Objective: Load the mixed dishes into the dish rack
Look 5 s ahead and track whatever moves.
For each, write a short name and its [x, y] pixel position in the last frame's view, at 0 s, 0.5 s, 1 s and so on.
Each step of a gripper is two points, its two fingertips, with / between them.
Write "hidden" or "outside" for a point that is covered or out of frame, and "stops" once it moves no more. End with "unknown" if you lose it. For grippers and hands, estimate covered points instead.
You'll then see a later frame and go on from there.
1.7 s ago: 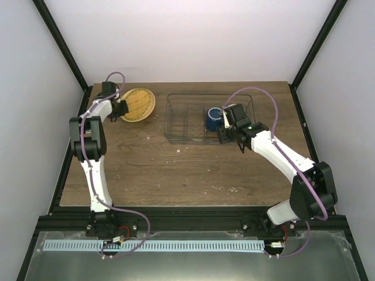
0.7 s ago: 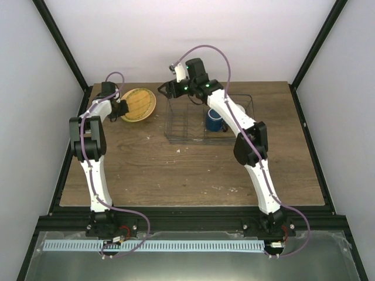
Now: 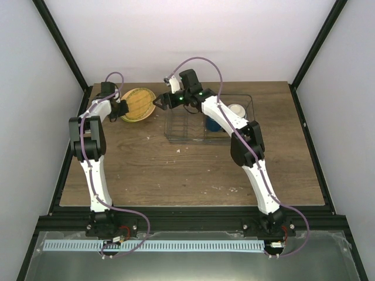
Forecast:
robot's left gripper: [123, 111]/[123, 111] [122, 112]/[125, 111] [120, 112]/[127, 110] [118, 109]/[126, 106] [115, 105]/[125, 102] [117, 110]/[126, 107] [117, 111]/[126, 108] [121, 113]/[127, 110] [121, 111]/[123, 110] [120, 113]/[121, 113] [116, 102]/[116, 102]
robot's right gripper: [153, 103]/[164, 99] [163, 109]/[177, 101] [170, 116]/[185, 107] [171, 119]/[186, 110] [172, 119]/[187, 110] [173, 120]/[188, 110] [175, 122]/[190, 112] [177, 122]/[193, 112] [178, 123]/[194, 113] stops

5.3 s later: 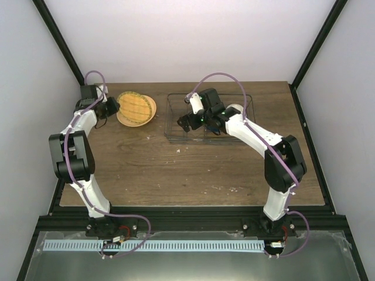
yellow woven plate: [134, 107] [147, 87] [159, 80] hidden [191, 95] [196, 100] [197, 105] [197, 107] stops
robot's left gripper: [118, 105]/[118, 105] [129, 81]/[129, 81] [155, 74]/[156, 74] [189, 90]/[189, 90] [194, 93]/[194, 93] [201, 98]/[201, 99] [202, 103]/[202, 103] [202, 102]/[202, 103] [198, 96]/[197, 104] [182, 72]/[188, 84] [105, 91]/[114, 91]
robot's right gripper: [178, 123]/[194, 113] [182, 123]/[198, 113] [220, 122]/[243, 119] [235, 125]/[259, 126] [234, 128]/[258, 129] [234, 129]/[258, 130] [234, 130]/[258, 131] [233, 131]/[257, 131] [232, 131]/[256, 131] [228, 134]/[250, 132] [226, 135]/[248, 132]

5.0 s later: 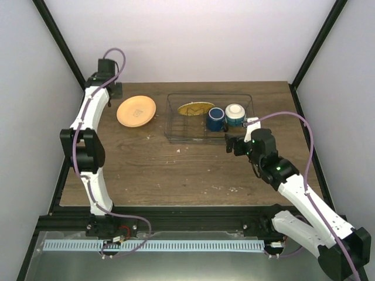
orange plate: [137, 111] [137, 111] [137, 111] [138, 111] [139, 109] [139, 100] [161, 107] [181, 125] [185, 121] [200, 101] [199, 108]
robot's left gripper: [105, 93]/[115, 92] [112, 113]/[121, 112] [111, 117]/[119, 116] [119, 117]/[120, 116] [118, 113]/[118, 113] [111, 96]/[111, 96] [139, 107]/[139, 107] [159, 121]/[159, 121] [155, 117]/[164, 119] [123, 119]/[147, 118] [124, 122]/[147, 120]
robot's right gripper: [226, 135]/[248, 132] [225, 136]/[248, 133] [224, 137]/[246, 134] [224, 137]/[246, 134] [222, 138]/[244, 134] [211, 138]/[230, 132] [196, 129]/[210, 122] [192, 126]/[205, 120] [198, 115]/[199, 114] [212, 96]/[214, 95] [205, 116]/[207, 114]

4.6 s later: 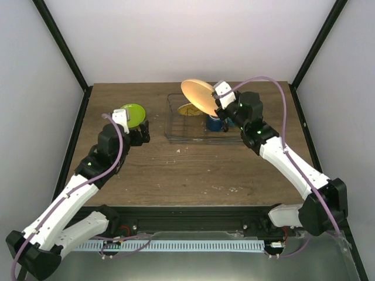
orange plate: [202, 98] [198, 112] [195, 122] [194, 125] stops
robot's left gripper: [125, 123]/[148, 121] [124, 122]/[147, 120] [123, 122]/[146, 120] [123, 122]/[146, 120] [123, 122]/[147, 121] [124, 122]/[147, 121] [124, 123]/[147, 121] [126, 124]/[148, 123] [105, 120]/[124, 112] [105, 118]/[122, 110] [115, 121]/[126, 116]
robot's right gripper: [213, 93]/[215, 91] [206, 117]/[207, 115] [203, 118]/[204, 116] [199, 123]/[200, 120] [201, 122]/[201, 120] [200, 122]/[202, 113] [202, 117]/[205, 107] [208, 117]/[214, 104] [186, 124]/[198, 111] [191, 135]/[206, 124] [192, 141]/[207, 130]

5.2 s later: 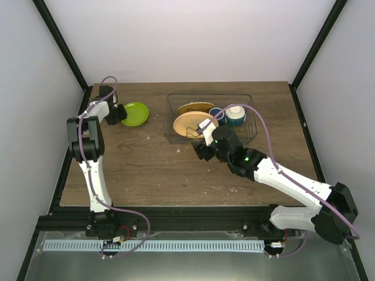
green plate: [134, 114] [137, 115] [135, 113] [149, 114] [165, 129] [178, 135] [188, 129] hidden [197, 132] [196, 134] hidden
robot's left gripper: [120, 120]/[124, 118] [123, 119]/[123, 119] [121, 116]/[121, 116] [132, 115]/[132, 115] [150, 129]/[150, 129] [158, 133]/[158, 133] [142, 133]/[158, 135] [135, 118]/[155, 119] [129, 122]/[149, 122] stops
robot's right gripper: [192, 143]/[206, 131] [191, 145]/[205, 134] [182, 146]/[199, 133] [184, 134]/[199, 122] [177, 134]/[183, 125] [179, 128]/[180, 127] [190, 122]/[191, 121] [197, 127]/[197, 125] [197, 128]/[197, 126] [194, 132]/[194, 131] [194, 132]/[194, 125]

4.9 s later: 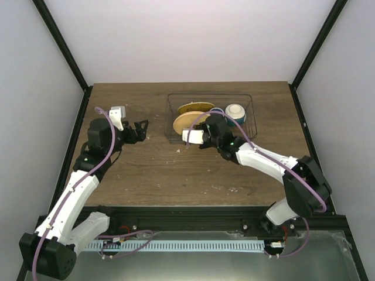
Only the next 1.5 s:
robot's left gripper: [129, 122]/[148, 121] [130, 122]/[148, 122] [131, 125]/[149, 122] [125, 113]/[145, 109]
robot's right gripper: [194, 131]/[194, 126] [195, 132]/[197, 120] [214, 105]/[235, 90] [289, 98]/[310, 106]

